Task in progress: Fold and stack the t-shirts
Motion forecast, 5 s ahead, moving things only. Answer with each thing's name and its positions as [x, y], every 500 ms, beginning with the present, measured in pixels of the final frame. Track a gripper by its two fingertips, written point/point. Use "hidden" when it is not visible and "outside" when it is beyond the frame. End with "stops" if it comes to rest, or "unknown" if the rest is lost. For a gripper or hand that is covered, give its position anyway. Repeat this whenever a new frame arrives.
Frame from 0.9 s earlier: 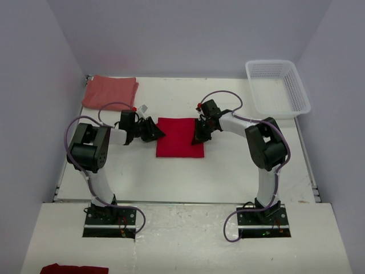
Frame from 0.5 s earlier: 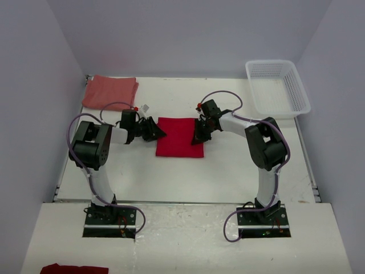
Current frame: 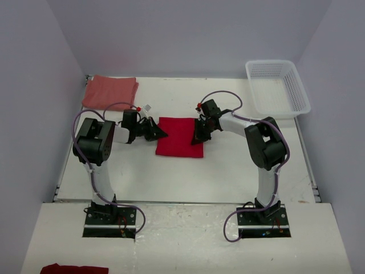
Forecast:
folded red t-shirt: [180, 138] [176, 133] [170, 123] [162, 108] [155, 99] [142, 90] [136, 88] [130, 86] [128, 85] [126, 84] [123, 83]
robot's left gripper: [167, 136]/[167, 136] [165, 131]/[165, 131] [156, 117]/[156, 117] [153, 99]/[153, 99] [148, 90]/[148, 90] [138, 79]/[138, 79] [131, 76]/[131, 76] [127, 73]/[127, 73] [125, 72]/[125, 72] [121, 70]/[121, 70] [117, 70]/[117, 70]
robot's right gripper: [191, 144]/[191, 144] [193, 144]/[193, 144] [188, 154]/[188, 154] [190, 168]/[190, 168] [193, 175]/[193, 175] stops

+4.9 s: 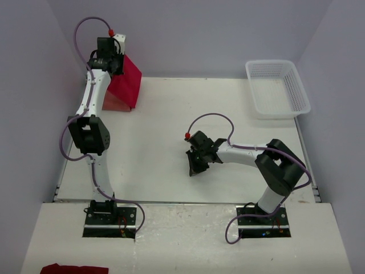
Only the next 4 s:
folded red t-shirt: [124, 83] [121, 84] [118, 87] [115, 91] [113, 92] stops
robot's left gripper: [119, 70]/[119, 70] [110, 69]/[110, 69] [110, 76]/[110, 76] [104, 80]/[104, 80] [100, 85]/[100, 85] [87, 88]/[101, 91] [74, 66]/[94, 65] [97, 73]/[119, 68] [120, 110]/[137, 105]
robot's right gripper: [190, 175]/[190, 175] [190, 175]/[190, 175] [190, 175]/[190, 175] [191, 175]/[191, 175] [192, 175]/[192, 175] [192, 175]/[192, 175] [192, 177]/[192, 177] [193, 167]/[193, 167] [192, 156]/[202, 152]

